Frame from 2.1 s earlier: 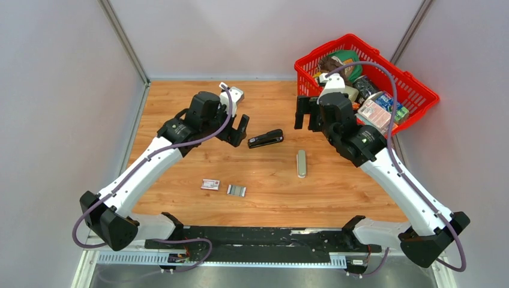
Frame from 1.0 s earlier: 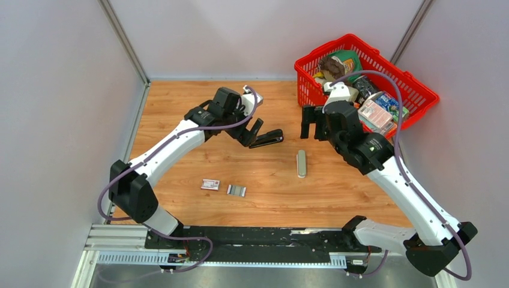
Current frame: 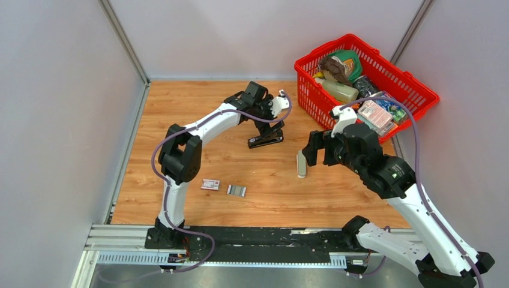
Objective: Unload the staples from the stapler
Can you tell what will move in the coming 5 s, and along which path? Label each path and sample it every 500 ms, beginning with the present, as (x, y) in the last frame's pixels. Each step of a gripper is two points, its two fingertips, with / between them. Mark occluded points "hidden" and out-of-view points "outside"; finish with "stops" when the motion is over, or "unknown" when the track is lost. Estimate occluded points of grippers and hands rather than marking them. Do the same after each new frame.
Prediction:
black stapler: (266, 138) (266, 138) (266, 138) (265, 138) (267, 138) (267, 145) (262, 159) (259, 169) (259, 173) (258, 176) (256, 179)
robot's left gripper: (269, 118)/(275, 135) (270, 125)/(275, 142) (271, 129)/(276, 144) (273, 133)/(275, 138) (273, 132)/(274, 137) (275, 132)/(277, 137) (270, 142)/(270, 148) (267, 159)/(266, 164) (266, 163)/(266, 168) (265, 164)/(264, 169) (264, 167)/(263, 172)
robot's right gripper: (304, 150)/(329, 144) (299, 151)/(324, 145) (298, 154)/(322, 148) (298, 154)/(322, 148) (300, 154)/(324, 148) (301, 153)/(324, 145) (288, 156)/(305, 143) (272, 162)/(281, 147) (271, 162)/(275, 153) (268, 168)/(270, 161) (267, 170)/(268, 168)

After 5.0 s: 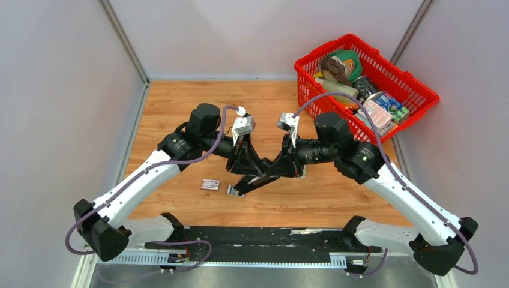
black stapler: (256, 179) (251, 181) (250, 182) (248, 181) (249, 174) (250, 163) (248, 159) (249, 155) stops
robot's left gripper: (263, 167)/(263, 173) (261, 168)/(260, 175) (259, 168)/(259, 174) (257, 165)/(257, 172) (258, 160)/(258, 167) (256, 151)/(258, 157) (254, 144)/(257, 150) (254, 142)/(258, 148) (254, 141)/(257, 146) (254, 137)/(257, 142) (254, 134)/(258, 138)
robot's right gripper: (267, 171)/(268, 170) (265, 175)/(265, 173) (267, 184)/(268, 182) (268, 190)/(269, 188) (270, 189)/(275, 177) (278, 168)/(284, 159) (272, 140)/(272, 140) (262, 134)/(262, 134) (260, 138)/(260, 138) (260, 147)/(260, 147) (255, 153)/(255, 153)

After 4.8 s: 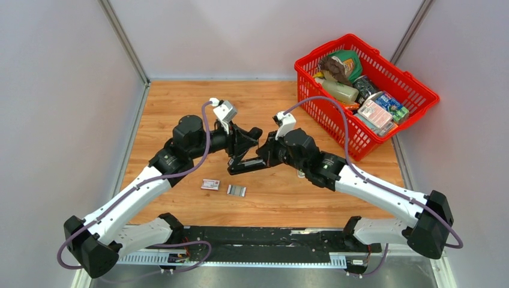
black stapler: (247, 154) (243, 154) (240, 150) (241, 147) (247, 142) (258, 136) (259, 138) (259, 142) (256, 145) (255, 144) (256, 138)
robot's left gripper: (254, 136)/(258, 140) (253, 131)/(257, 135) (249, 122)/(254, 125) (251, 118)/(256, 122) (257, 120)/(262, 123) (260, 115)/(265, 118) (258, 117)/(264, 121) (258, 119)/(263, 123) (260, 120)/(265, 124) (265, 118)/(270, 121) (269, 106)/(274, 109)
robot's right gripper: (256, 151)/(256, 151) (250, 159)/(250, 159) (246, 164)/(246, 164) (243, 161)/(243, 161) (242, 161)/(242, 161) (239, 165)/(239, 165) (269, 148)/(269, 148) (268, 144)/(268, 144) (258, 153)/(258, 153) (249, 159)/(249, 159) (244, 158)/(244, 158)

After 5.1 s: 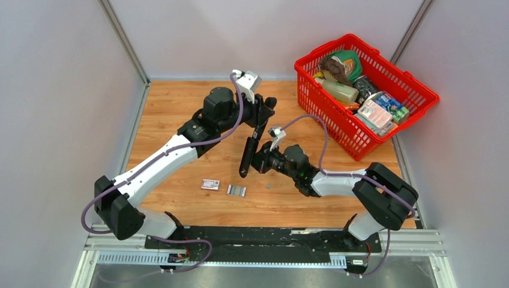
black stapler: (256, 137) (255, 138) (244, 139) (239, 139) (238, 140) (238, 143) (237, 146) (244, 153) (257, 163) (260, 170) (262, 173)
robot's left gripper: (268, 108)/(274, 111) (265, 110)/(270, 114) (248, 113)/(254, 117) (240, 113)/(246, 116) (239, 115)/(245, 118) (235, 121)/(241, 124) (233, 132)/(238, 136) (240, 139)/(245, 143) (257, 150)/(259, 156) (261, 158)/(261, 165) (262, 160)/(261, 167)
robot's right gripper: (244, 158)/(244, 158) (251, 152)/(251, 152) (267, 149)/(267, 149) (252, 179)/(252, 179) (242, 177)/(242, 177) (249, 160)/(249, 160) (253, 145)/(253, 145) (263, 146)/(263, 146) (281, 160)/(281, 160) (278, 173)/(278, 173) (276, 174)/(276, 174)

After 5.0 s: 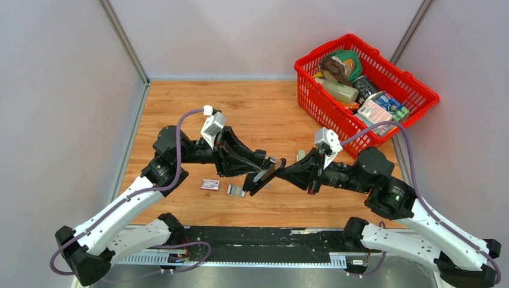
black stapler: (262, 173) (260, 173) (257, 173) (258, 160) (259, 147) (239, 127) (220, 121) (214, 125) stops
robot's left gripper: (262, 160)/(261, 167) (263, 160)/(262, 167) (272, 163)/(269, 170) (275, 157)/(274, 165) (272, 141)/(274, 147) (238, 109)/(244, 112) (220, 111)/(225, 111) (211, 117)/(217, 117) (207, 116)/(223, 117) (216, 106)/(232, 106) (251, 140)/(267, 145)
robot's right gripper: (276, 174)/(276, 174) (269, 170)/(269, 170) (259, 176)/(259, 176) (262, 172)/(262, 172) (273, 162)/(273, 162) (279, 166)/(279, 166) (272, 174)/(273, 174) (270, 175)/(271, 175) (267, 177)/(274, 173) (278, 159)/(296, 154) (298, 152)/(319, 152)

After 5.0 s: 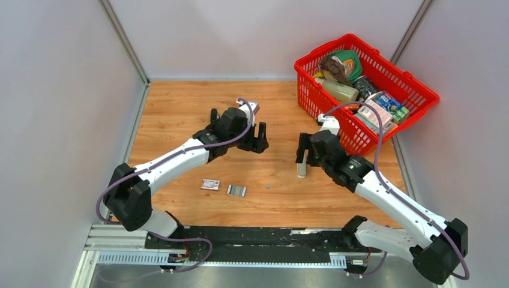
light grey stapler: (301, 164) (301, 164) (301, 164) (301, 164) (299, 163) (274, 154) (257, 153) stops
robot's left gripper: (251, 141)/(268, 145) (273, 148)/(290, 151) (261, 149)/(280, 151) (242, 155)/(261, 158) (236, 161)/(254, 164) (229, 158)/(248, 161) (210, 163)/(229, 164) (206, 164)/(226, 166) (206, 161)/(229, 163) (223, 149)/(244, 158) (254, 137)/(270, 151)
robot's right gripper: (298, 152)/(319, 153) (313, 152)/(336, 156) (300, 160)/(321, 163) (295, 157)/(311, 159) (298, 156)/(301, 156) (276, 146)/(281, 148) (258, 146)/(262, 150) (258, 146)/(262, 150) (253, 139)/(264, 148) (280, 130)/(298, 137) (296, 150)/(316, 153)

